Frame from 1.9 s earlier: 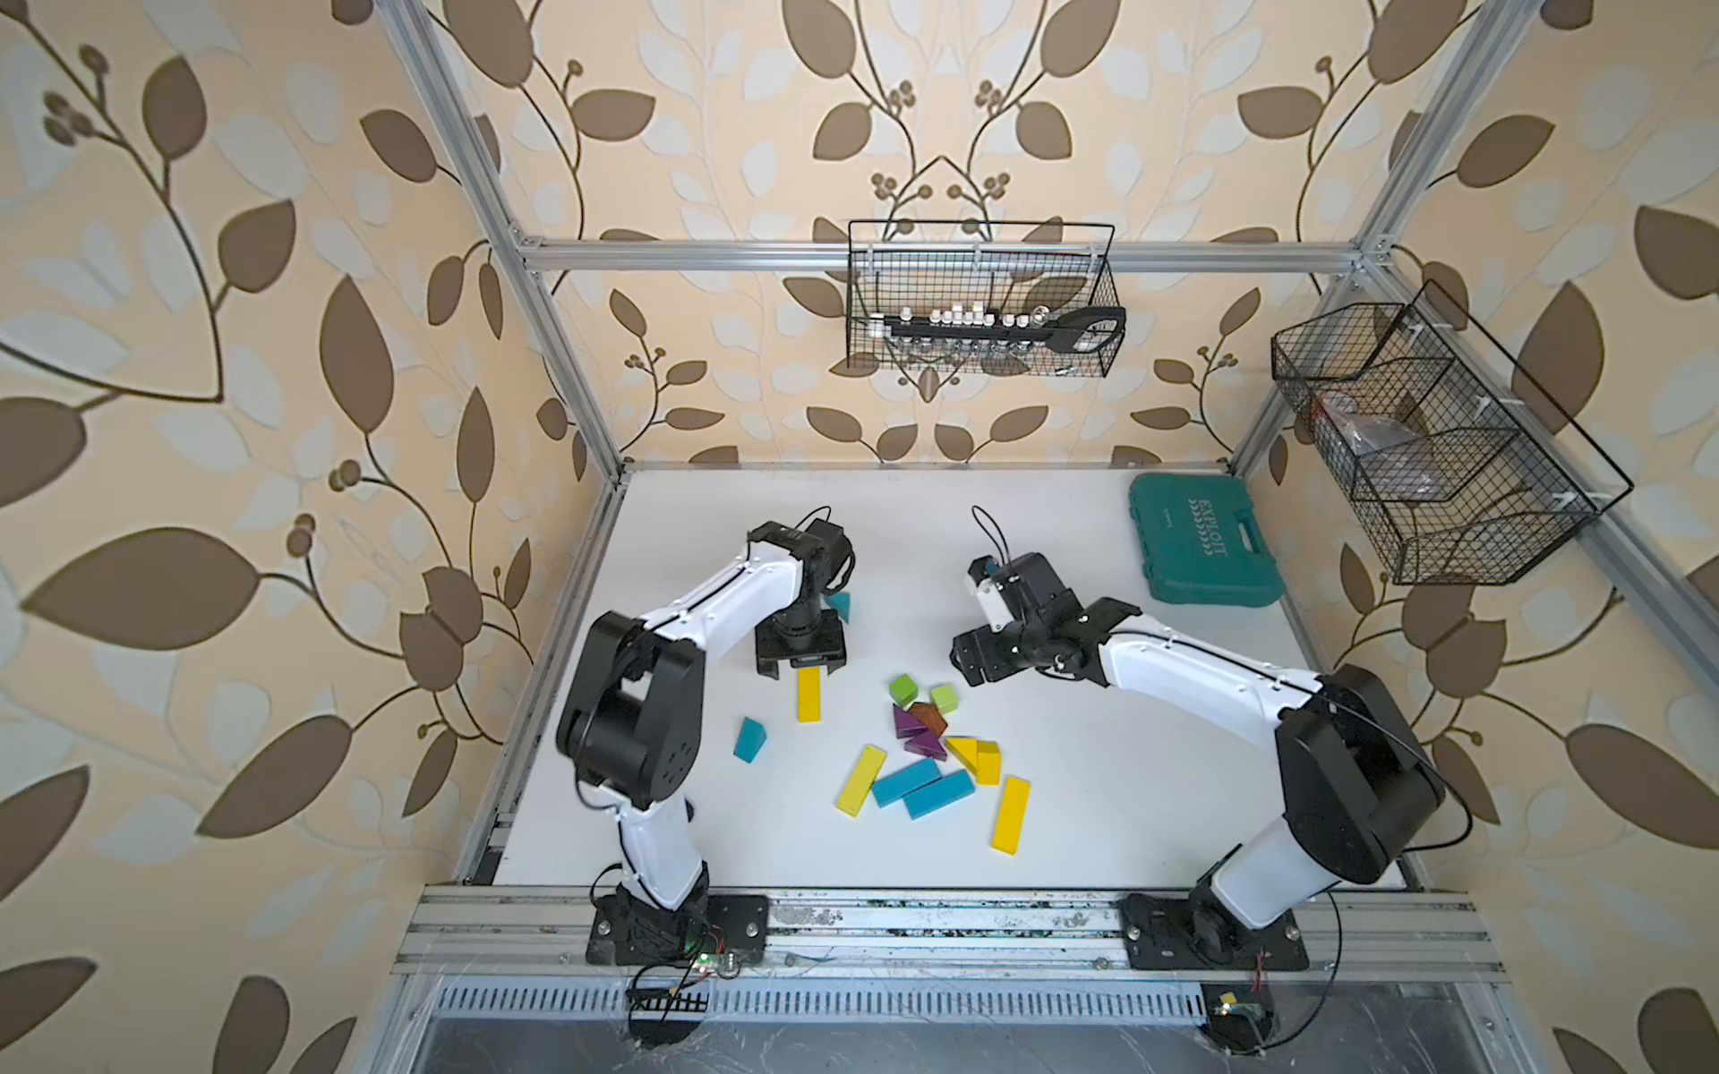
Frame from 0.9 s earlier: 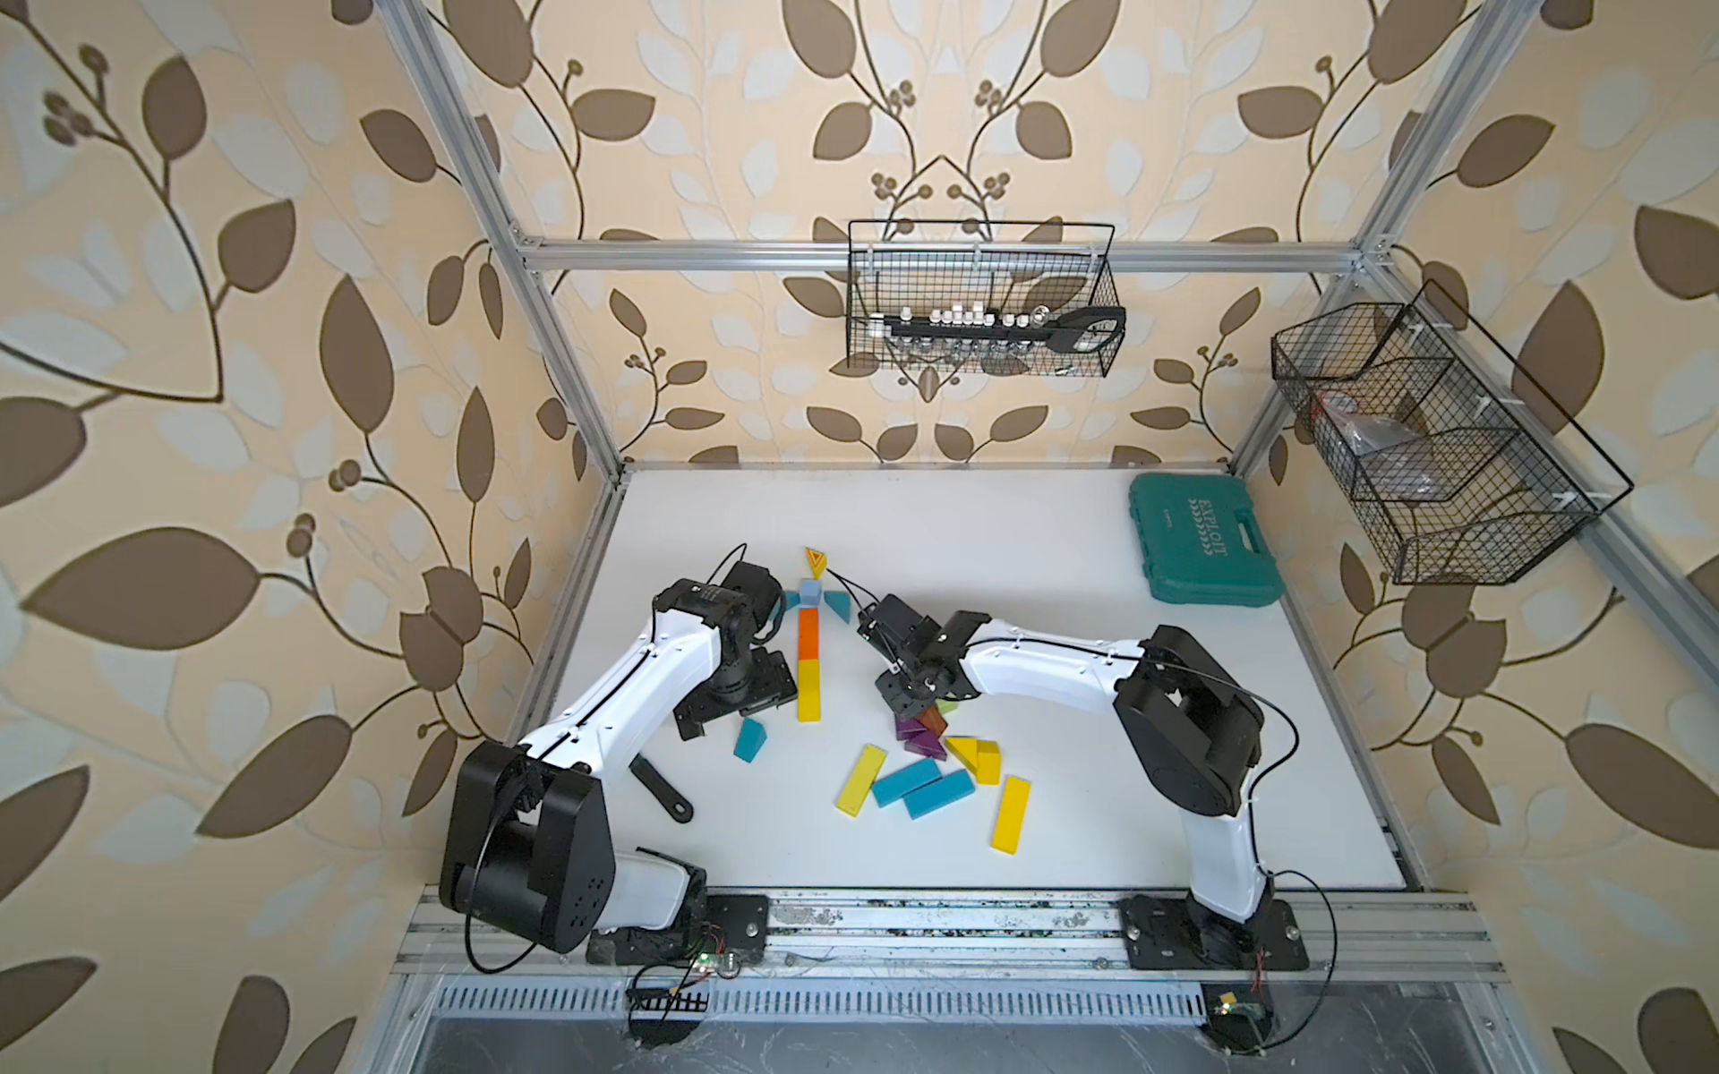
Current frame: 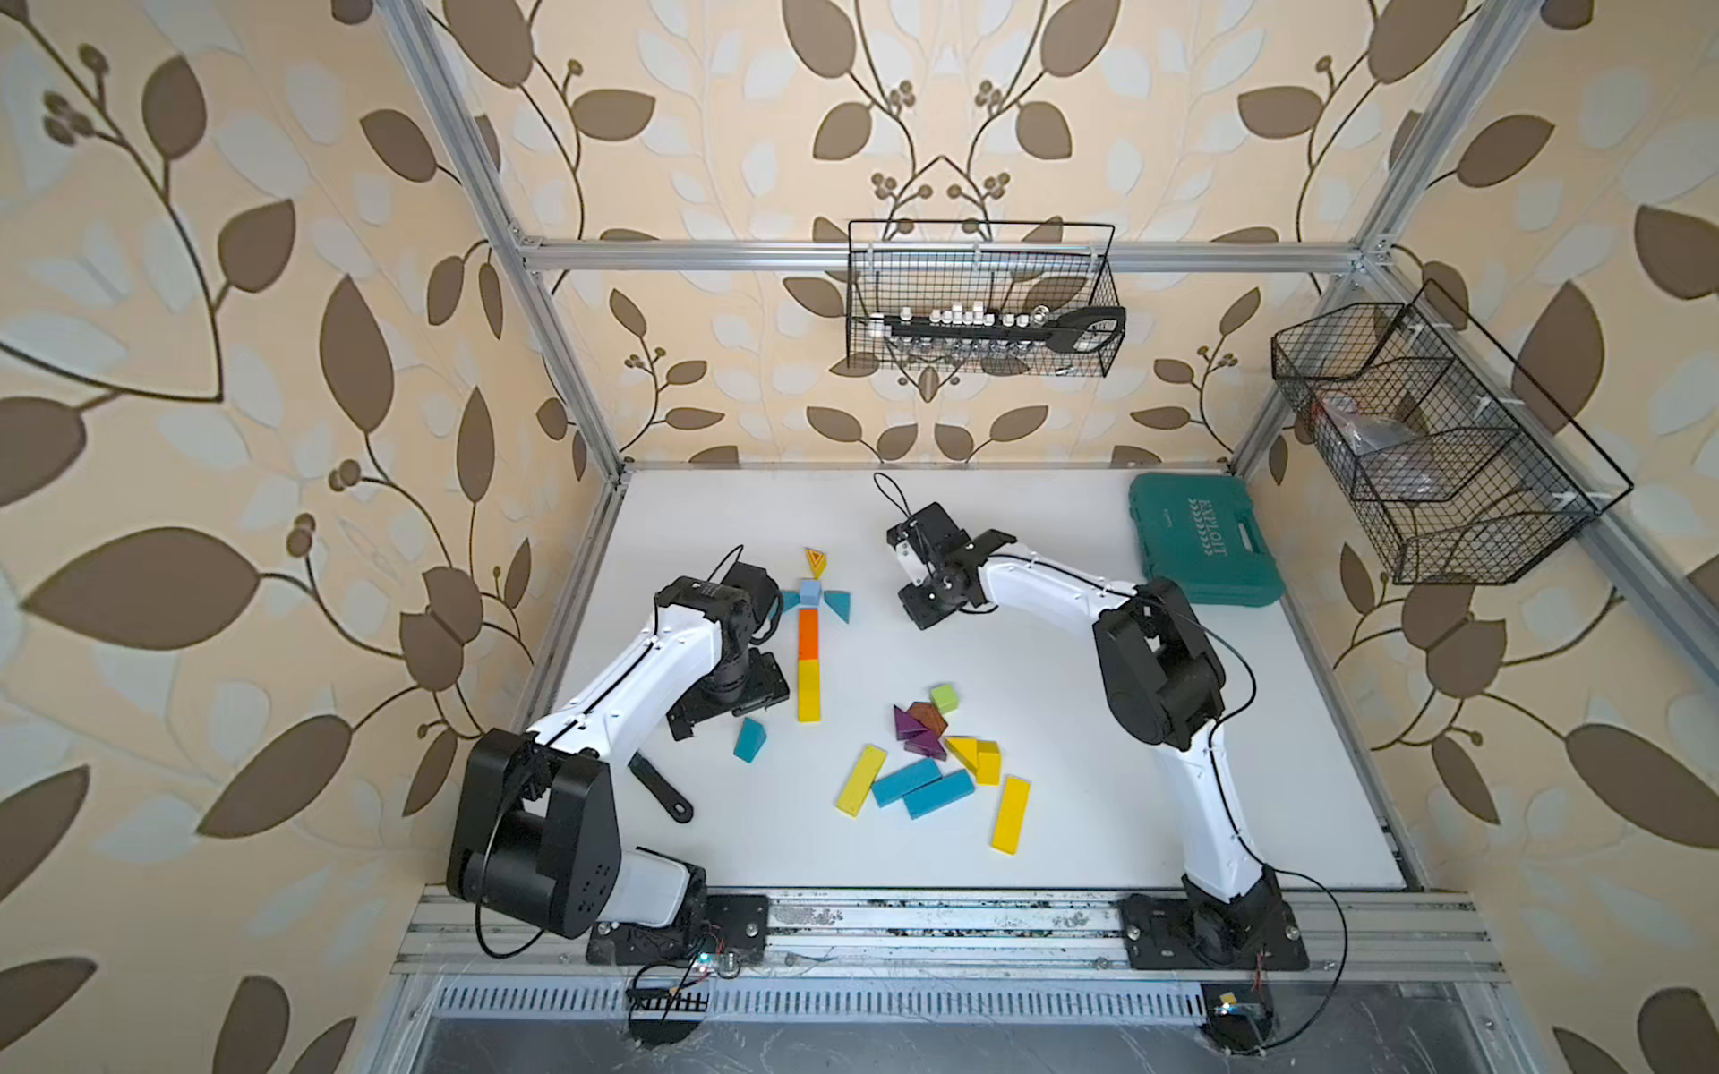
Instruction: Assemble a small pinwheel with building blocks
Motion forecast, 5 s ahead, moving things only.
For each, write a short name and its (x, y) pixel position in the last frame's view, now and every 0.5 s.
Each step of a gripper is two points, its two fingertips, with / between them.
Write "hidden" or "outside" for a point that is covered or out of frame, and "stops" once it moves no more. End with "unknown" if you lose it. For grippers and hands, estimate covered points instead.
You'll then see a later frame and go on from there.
robot's left gripper: (690, 721)/(758, 695) (673, 724)/(740, 692) (688, 736)/(753, 703) (704, 740)/(764, 708) (704, 739)/(767, 707) (703, 739)/(766, 706) (706, 741)/(769, 709) (726, 743)/(767, 728) (743, 744)/(765, 735) (743, 743)/(775, 730) (720, 743)/(765, 728)
robot's right gripper: (915, 610)/(928, 603) (908, 605)/(924, 592) (908, 604)/(937, 582) (925, 615)/(965, 590) (907, 628)/(945, 604) (932, 606)/(970, 585) (935, 625)/(977, 605) (943, 646)/(986, 629) (940, 651)/(982, 636) (941, 659)/(984, 644) (943, 666)/(985, 651)

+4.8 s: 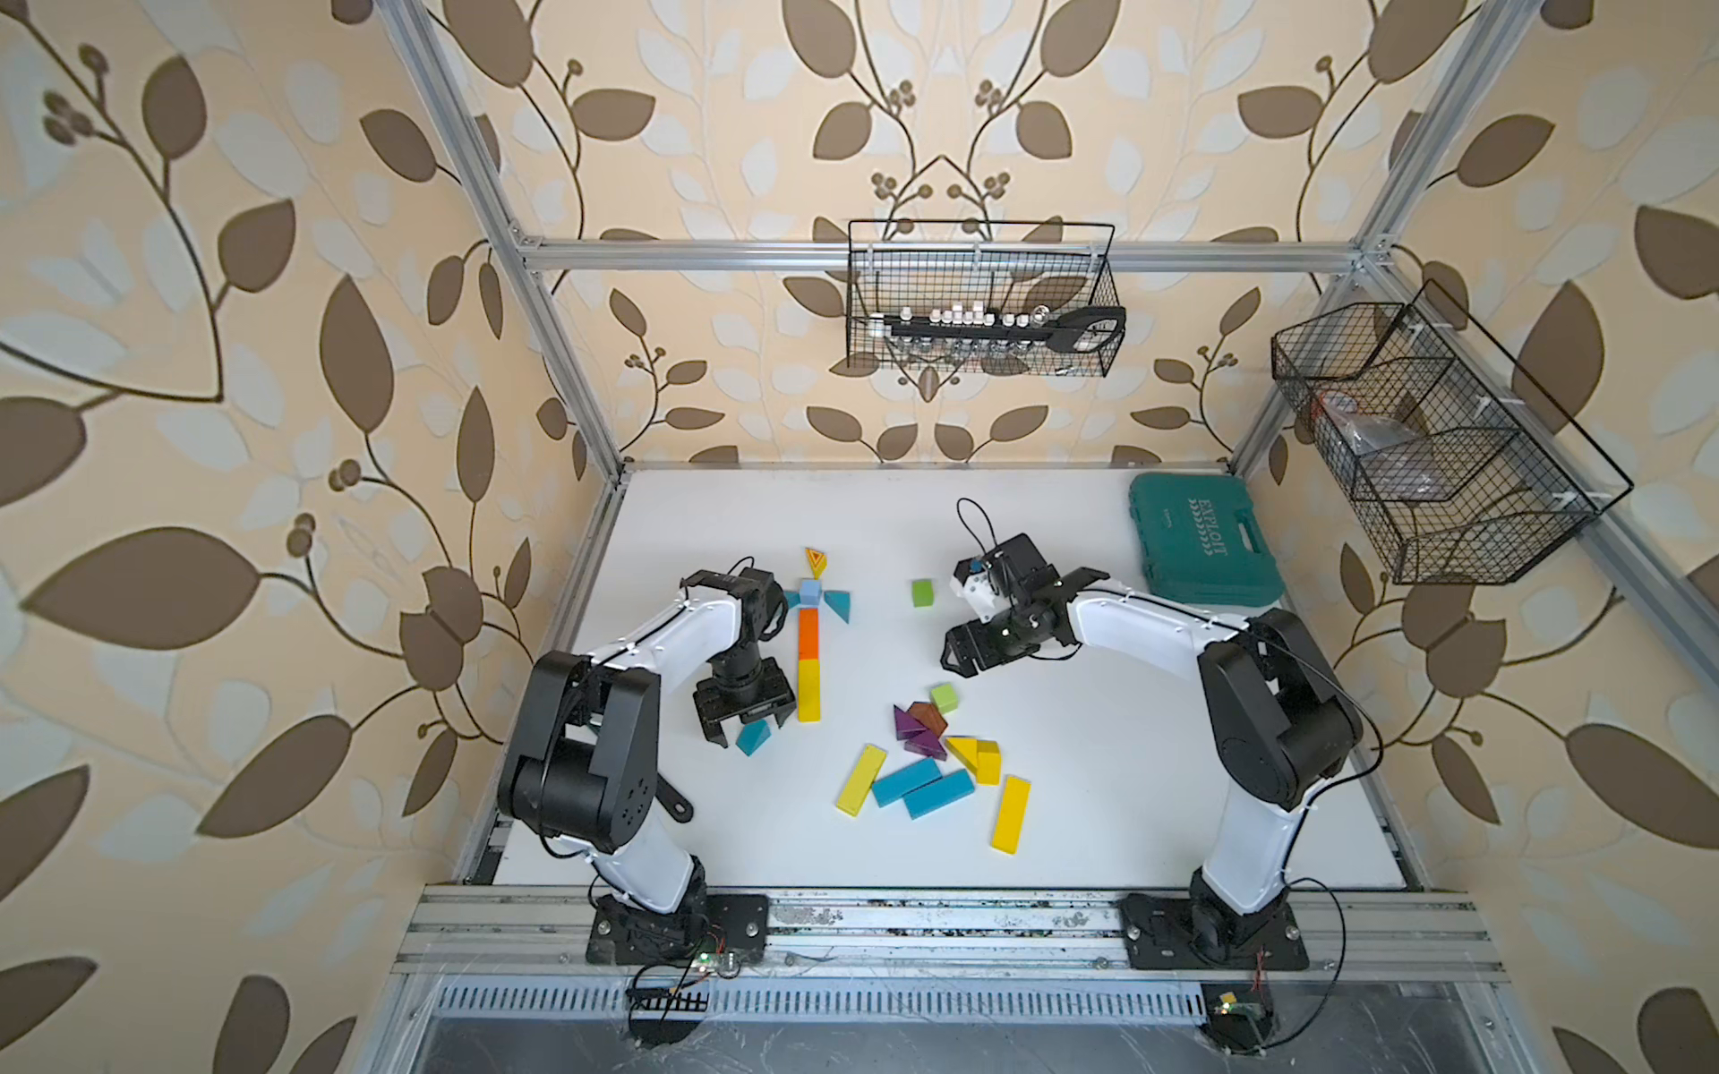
teal triangle block: (752, 736) (750, 738) (747, 738) (733, 725) (736, 728) (784, 691) (832, 654) (849, 636) (859, 634) (868, 639) (905, 619)
robot's left gripper: (726, 736)/(774, 718) (726, 749)/(764, 740) (724, 741)/(760, 735) (715, 719)/(744, 710) (725, 719)/(743, 711) (746, 687)/(761, 676) (818, 630)/(829, 619) (838, 630)/(848, 619) (845, 630)/(856, 619) (848, 631)/(858, 619) (802, 626)/(828, 597)
robot's right gripper: (943, 664)/(986, 649) (942, 666)/(985, 651) (942, 666)/(984, 652) (939, 665)/(982, 652) (941, 672)/(983, 658) (911, 675)/(949, 649) (859, 688)/(885, 649) (841, 657)/(861, 626) (853, 641)/(874, 610) (858, 641)/(866, 629) (928, 610)/(938, 597)

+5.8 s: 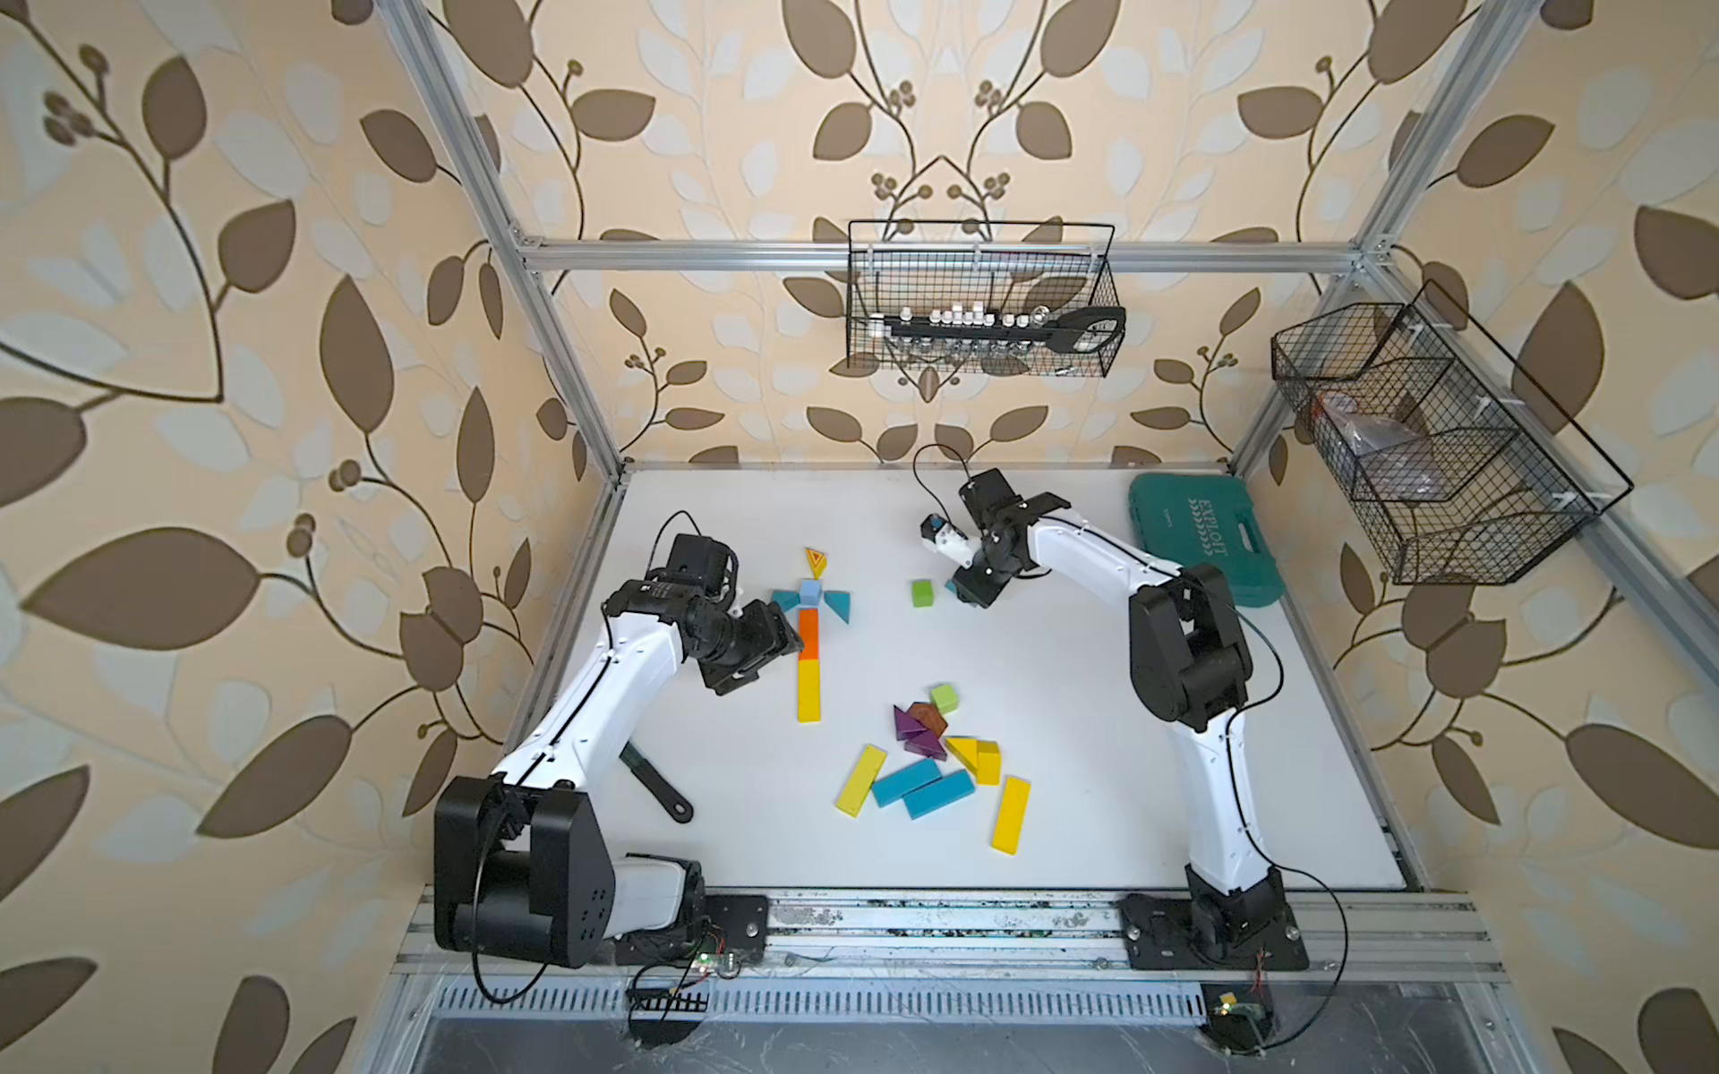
purple triangle block: (908, 722) (908, 722) (908, 722) (908, 722) (908, 722) (908, 722) (908, 722) (908, 722) (908, 725) (906, 721) (885, 656)
robot's left gripper: (755, 663)/(795, 637) (753, 669)/(795, 643) (753, 673)/(796, 645) (753, 673)/(797, 645) (752, 673)/(799, 645) (848, 691)/(893, 684) (862, 714)/(905, 702) (887, 727)/(922, 713) (883, 745)/(914, 733) (896, 739)/(912, 733) (871, 658)/(885, 648)
robot's right gripper: (963, 596)/(971, 585) (957, 598)/(966, 587) (954, 600)/(963, 589) (951, 603)/(960, 590) (944, 599)/(962, 577) (1009, 607)/(1043, 591) (1012, 636)/(1047, 624) (1010, 640)/(1044, 629) stops

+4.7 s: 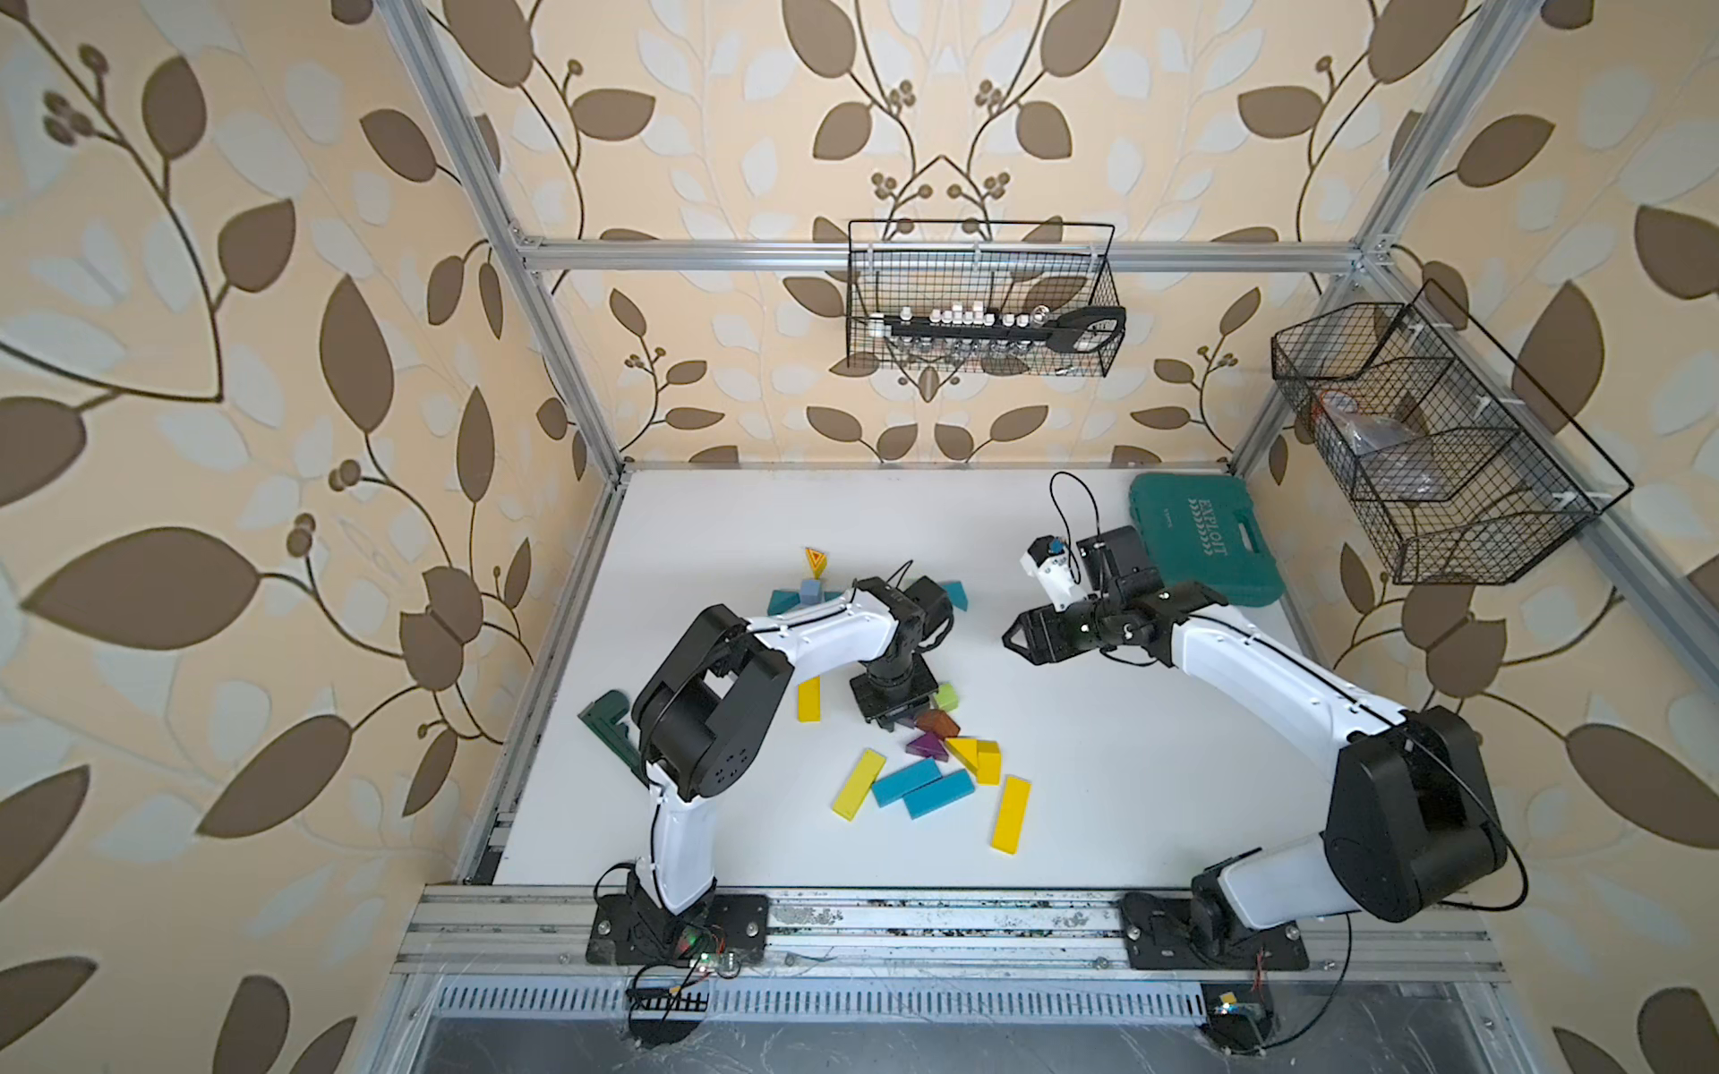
purple triangle block: (905, 717) (876, 626) (886, 618) hidden hidden hidden hidden hidden (884, 601) stops
robot's left gripper: (893, 723)/(910, 716) (874, 636)/(888, 626) (883, 633)/(897, 622) (878, 621)/(910, 598) (731, 606)/(786, 562) (697, 632)/(762, 600) (696, 637)/(762, 608) (700, 643)/(766, 613) (765, 636)/(820, 600) (841, 615)/(879, 595) (860, 604)/(885, 591)
robot's right gripper: (1004, 642)/(1038, 631) (1002, 643)/(1034, 633) (1000, 643)/(1032, 632) (991, 645)/(1020, 633) (879, 681)/(899, 667) (860, 648)/(882, 641) (873, 626)/(896, 620) (876, 616)/(900, 609) (927, 588)/(956, 580) (1014, 617)/(1043, 616) (1019, 617)/(1047, 617)

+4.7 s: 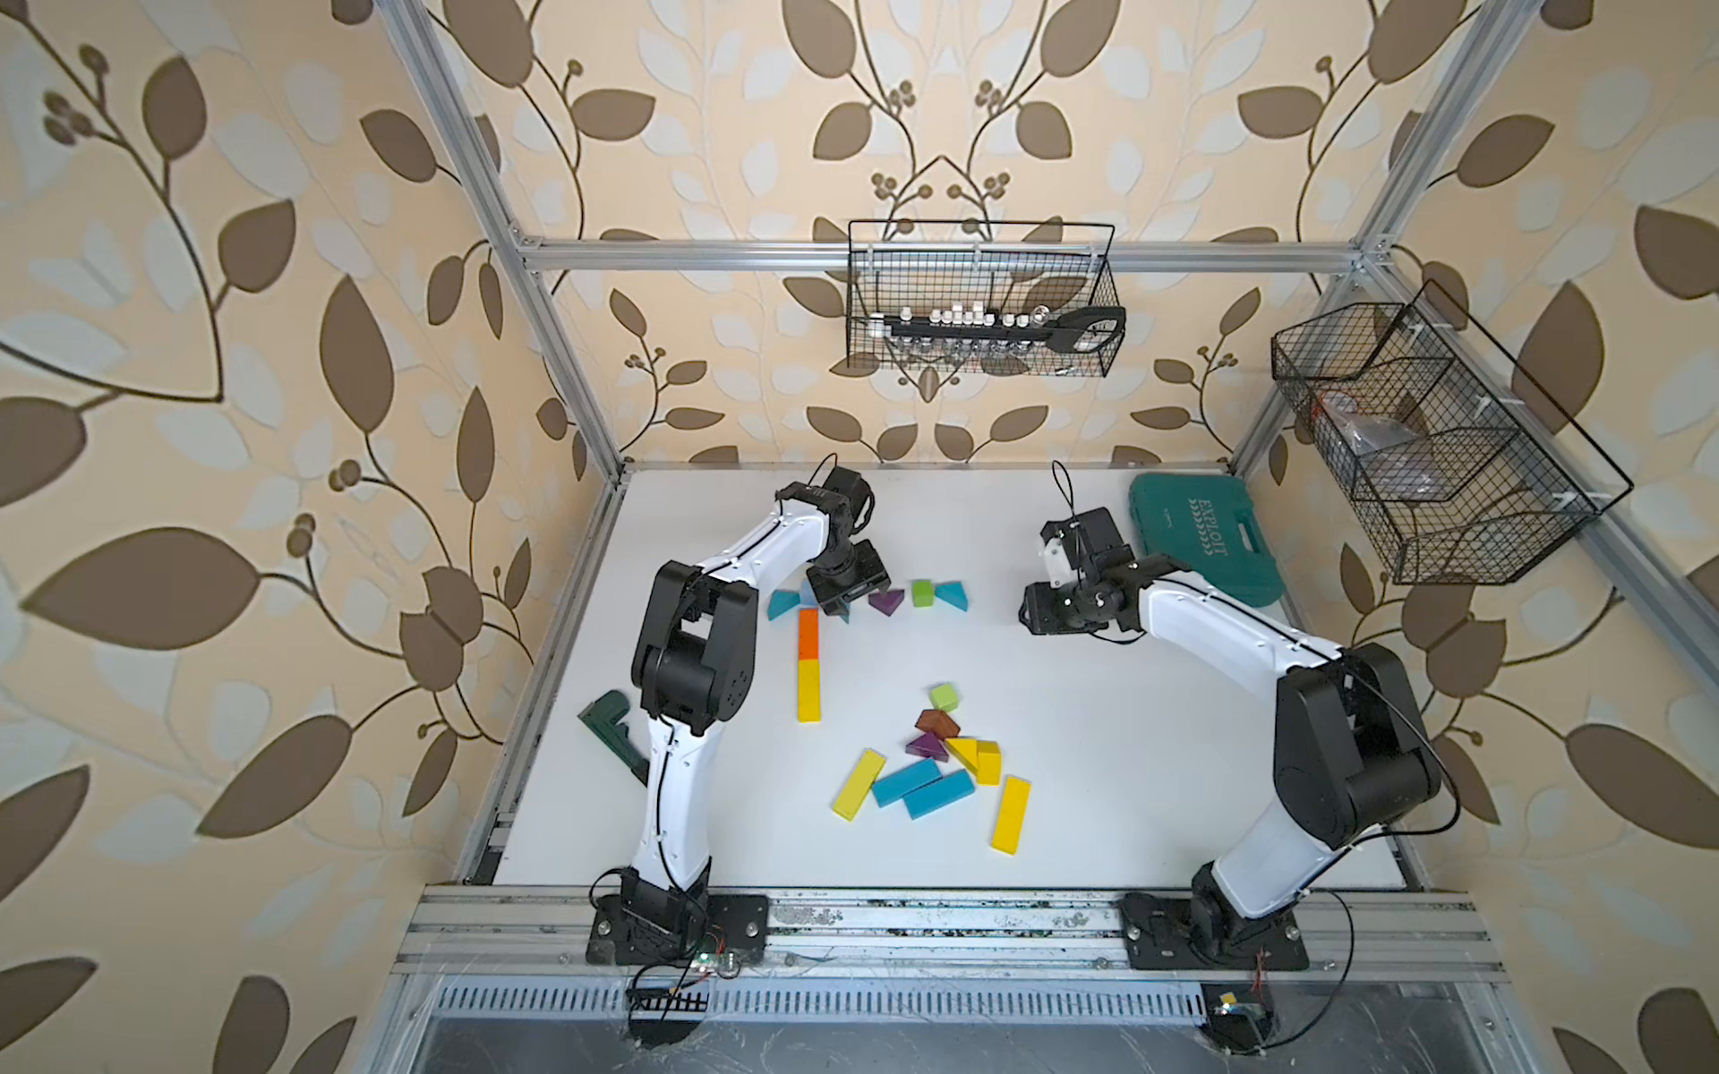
robot's left gripper: (851, 608)/(883, 592) (867, 604)/(891, 592) (878, 604)/(899, 593) (888, 603)/(907, 593) (877, 607)/(909, 591) (795, 632)/(856, 606) (761, 675)/(826, 652) (751, 670)/(816, 650) (731, 671)/(798, 649) (708, 670)/(776, 646) (697, 667)/(766, 644)
robot's right gripper: (1019, 617)/(1048, 616) (1018, 615)/(1046, 615) (1018, 614)/(1046, 614) (1017, 615)/(1044, 615) (1015, 617)/(1043, 617) (937, 721)/(961, 707) (956, 739)/(983, 723) (959, 760)/(986, 738) (957, 755)/(974, 741) (956, 745)/(970, 732) (936, 628)/(953, 621)

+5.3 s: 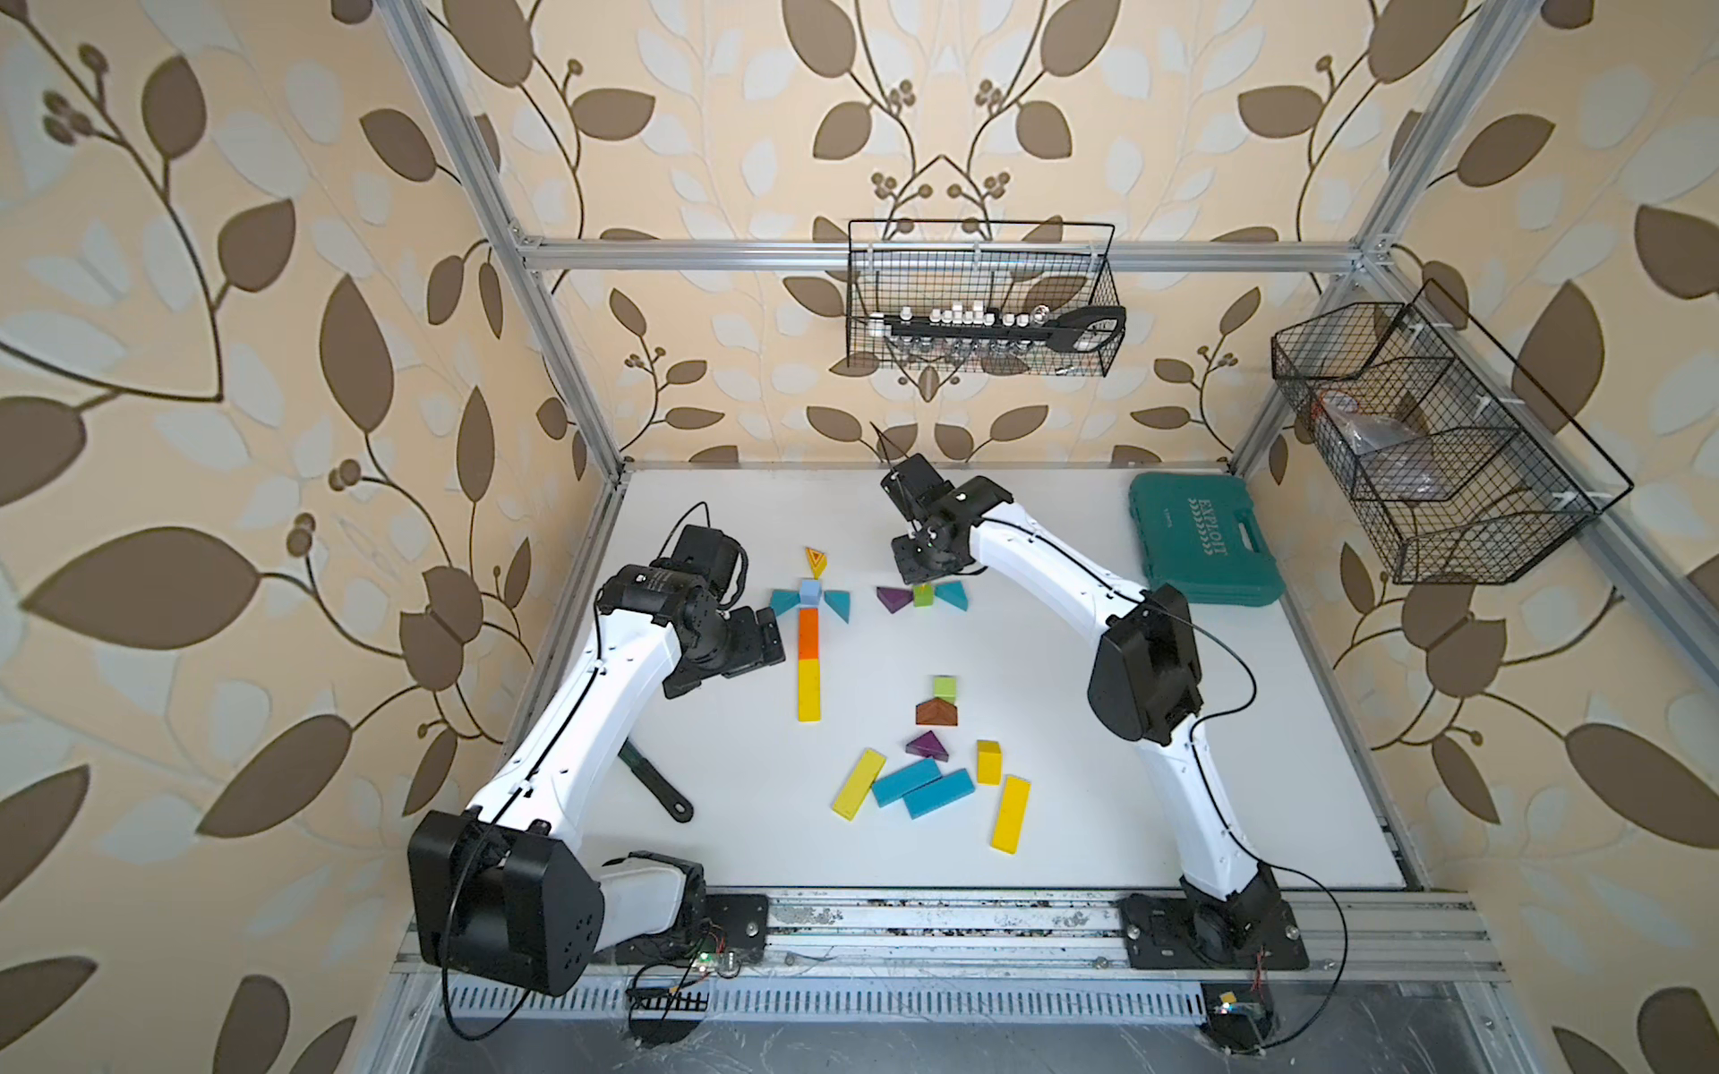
robot's left gripper: (698, 668)/(767, 645) (698, 669)/(765, 644) (699, 672)/(766, 647) (699, 673)/(766, 648) (700, 673)/(766, 648) (704, 675)/(770, 649) (704, 675)/(770, 649) (705, 676)/(770, 649) (713, 681)/(777, 653) (826, 717)/(893, 718) (905, 674)/(952, 673)
robot's right gripper: (915, 569)/(931, 564) (905, 551)/(922, 547) (912, 551)/(928, 547) (911, 553)/(926, 549) (915, 556)/(931, 552) (915, 555)/(930, 552) (912, 555)/(929, 552) (911, 561)/(932, 557) (912, 533)/(943, 528) (1002, 615)/(1045, 605) (1041, 640)/(1100, 639)

